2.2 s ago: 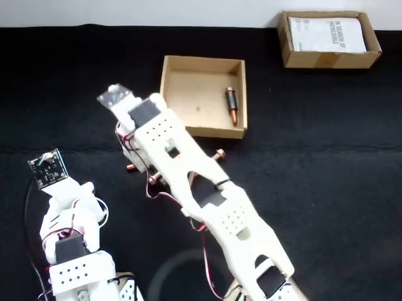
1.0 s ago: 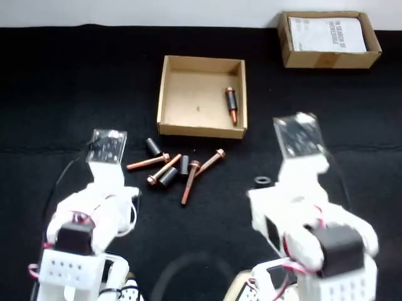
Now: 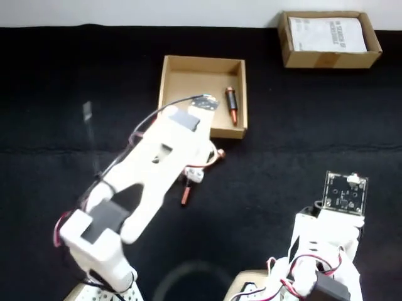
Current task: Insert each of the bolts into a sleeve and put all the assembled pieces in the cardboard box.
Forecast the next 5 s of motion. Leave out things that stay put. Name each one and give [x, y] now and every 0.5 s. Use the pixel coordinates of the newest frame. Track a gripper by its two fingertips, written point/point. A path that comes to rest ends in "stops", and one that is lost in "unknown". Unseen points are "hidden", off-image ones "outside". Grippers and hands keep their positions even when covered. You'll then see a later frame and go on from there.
black sleeve: [317, 209] [318, 207] [318, 206] [312, 198] [286, 181] [261, 164] [236, 159] [226, 160] hidden hidden hidden
copper bolt: [208, 165] [208, 165] [203, 167] [194, 173] [195, 161] [197, 149] [199, 139] [212, 122] [225, 116] [236, 122] [234, 126]
copper bolt: [190, 182] [190, 181] [188, 179] hidden hidden [200, 187] stops
left gripper: [190, 163]/[205, 168] [201, 159]/[215, 167] [203, 158]/[210, 163] [199, 156]/[206, 160] [197, 148]/[205, 151] [194, 139]/[204, 142] [194, 130]/[206, 133] [208, 111]/[220, 115] [223, 105]/[235, 109] [234, 111]/[246, 114] [232, 115]/[244, 118]
right gripper: [310, 208]/[325, 213] [310, 206]/[326, 210] [310, 205]/[326, 209] [304, 197]/[320, 201] [277, 179]/[295, 182] [251, 161]/[269, 163] [226, 157]/[245, 156] [217, 160]/[235, 157] [218, 160]/[236, 157] stops

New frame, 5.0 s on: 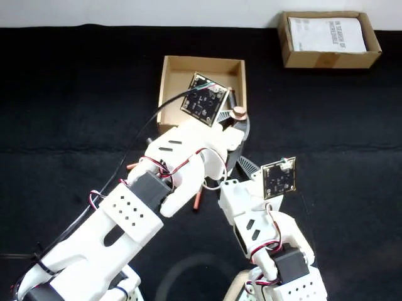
copper bolt: [234, 126] [231, 146] [235, 142] [239, 138] [242, 135] hidden hidden hidden hidden hidden hidden
left gripper: [232, 115]/[244, 118] [228, 136]/[239, 139] [198, 134]/[207, 137] [168, 132]/[175, 134] [141, 134]/[146, 135] [126, 147]/[131, 148] [112, 160]/[117, 161] [113, 168]/[118, 169] [115, 177]/[120, 178] [114, 179]/[119, 180] [113, 180]/[118, 181]
right gripper: [221, 160]/[239, 157] [226, 159]/[244, 157] [228, 148]/[247, 146] [230, 137]/[251, 136] [231, 124]/[252, 124] [228, 104]/[245, 103] [224, 83]/[237, 82] [217, 97]/[229, 94] [209, 111]/[221, 106] [199, 123]/[213, 119] [188, 135]/[204, 133]

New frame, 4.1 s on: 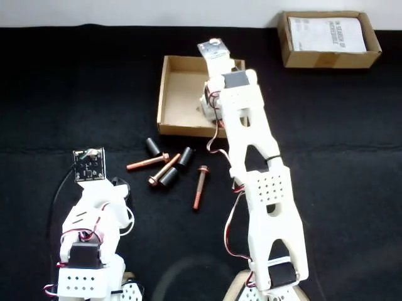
black sleeve: [186, 157] [186, 157] [186, 157] [186, 157] [186, 157] [186, 157] [186, 157] [189, 142] [193, 115] hidden [249, 147]
left gripper: [115, 179]/[120, 180] [114, 179]/[119, 180] [113, 180]/[118, 181] [112, 181]/[117, 181] [112, 181]/[117, 181] [112, 181]/[117, 181] [112, 181]/[117, 182] [112, 181]/[117, 182] [112, 181]/[117, 182] [113, 179]/[118, 180] [129, 174]/[135, 175]
right gripper: [208, 114]/[219, 108] [197, 125]/[211, 122] [186, 137]/[202, 135] [175, 149]/[194, 149] [177, 155]/[195, 155] [178, 155]/[194, 155] [180, 155]/[192, 156] [183, 141]/[195, 142] [190, 110]/[203, 111] [205, 107]/[220, 109] [239, 148]/[257, 149]

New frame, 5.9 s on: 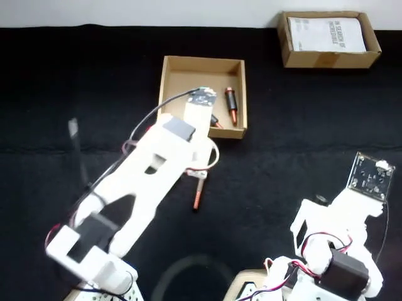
black sleeve: [318, 203] [321, 201] [321, 201] [325, 196] [305, 178] [271, 162] [255, 160] [238, 159] [225, 158] hidden hidden
copper bolt: [200, 187] [200, 187] [200, 187] [198, 184] [205, 158] [214, 143] [218, 136] [221, 129] [224, 124] [223, 132] [219, 149]
left gripper: [189, 159]/[202, 163] [196, 165]/[212, 169] [197, 170]/[211, 173] [197, 170]/[207, 173] [204, 144]/[212, 146] [212, 128]/[220, 131] [215, 122]/[224, 125] [218, 117]/[228, 119] [220, 113]/[232, 116] [220, 121]/[232, 124] [213, 139]/[230, 145]
right gripper: [311, 201]/[327, 209] [313, 199]/[329, 206] [313, 199]/[330, 206] [317, 194]/[334, 201] [296, 178]/[313, 182] [262, 162]/[280, 162] [246, 159]/[263, 159] [230, 156]/[247, 155] [216, 155]/[233, 152] [213, 157]/[231, 154] [213, 157]/[230, 154]

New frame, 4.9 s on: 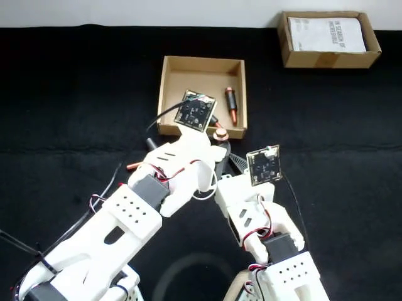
black sleeve: hidden [220, 154] [225, 124] [228, 94] hidden hidden hidden hidden hidden hidden hidden
copper bolt: [219, 147] [220, 157] [225, 126] [228, 97] [226, 91] [222, 103] hidden hidden hidden hidden hidden
left gripper: [215, 137]/[226, 140] [205, 147]/[247, 165] [167, 158]/[189, 166] [126, 163]/[131, 164] [99, 157]/[104, 158] [97, 162]/[102, 163] [88, 170]/[93, 170] [71, 180]/[76, 180] [54, 190]/[59, 189] [38, 200]/[43, 198] [22, 210]/[27, 208]
right gripper: [213, 157]/[231, 154] [212, 156]/[229, 152] [216, 125]/[234, 123] [220, 95]/[237, 94] [219, 87]/[233, 85] [214, 101]/[226, 97] [199, 118]/[211, 111] [177, 133]/[190, 124] [163, 147]/[176, 136] [161, 158]/[173, 145] [159, 168]/[171, 154]

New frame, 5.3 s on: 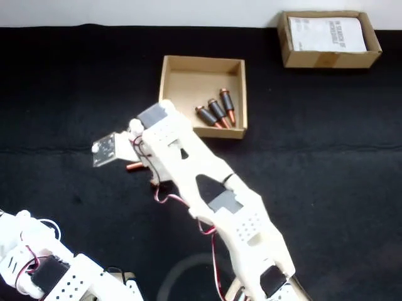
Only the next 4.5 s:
copper bolt: [166, 169] [166, 169] [166, 169] [164, 168] [164, 168] [164, 168] [164, 168] [164, 168] [164, 162] [165, 155]
left gripper: [13, 216]/[18, 214] [9, 220]/[14, 217] [7, 222]/[12, 219] [7, 222]/[12, 219] [47, 215]/[52, 212] [81, 188]/[86, 187] [112, 179]/[119, 179] [143, 175]/[152, 176] [149, 166]/[156, 164] [149, 156]/[152, 150]
right gripper: [158, 175]/[169, 159] [162, 182]/[174, 168] [164, 181]/[174, 170] [165, 179]/[173, 171] [161, 145]/[169, 135] [174, 143]/[183, 133] [202, 166]/[213, 156] [234, 193]/[246, 183] [242, 196]/[254, 186] [245, 194]/[256, 184]

